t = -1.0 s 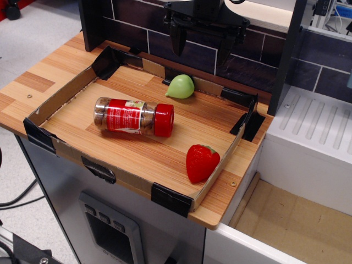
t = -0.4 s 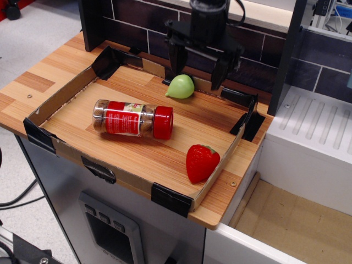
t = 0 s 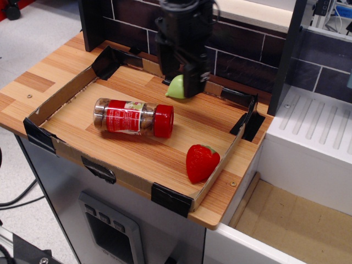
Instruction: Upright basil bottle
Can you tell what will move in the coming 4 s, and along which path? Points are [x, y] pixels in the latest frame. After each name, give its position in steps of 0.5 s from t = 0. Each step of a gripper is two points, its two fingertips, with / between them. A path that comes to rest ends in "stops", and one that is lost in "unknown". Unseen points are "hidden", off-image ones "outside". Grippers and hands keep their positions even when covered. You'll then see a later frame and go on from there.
basil bottle with red cap: [134, 118] [134, 118] [133, 119] [133, 121] [134, 122] [145, 103] [156, 97] [150, 96] [147, 95]
black robot gripper: [170, 80]/[190, 97] [175, 89]/[178, 113] [178, 108]/[169, 136] [177, 117]/[169, 144] [177, 124]/[172, 148] [172, 84]/[173, 105] [170, 67]/[169, 89] [156, 47]/[156, 70] [151, 15]/[153, 37]

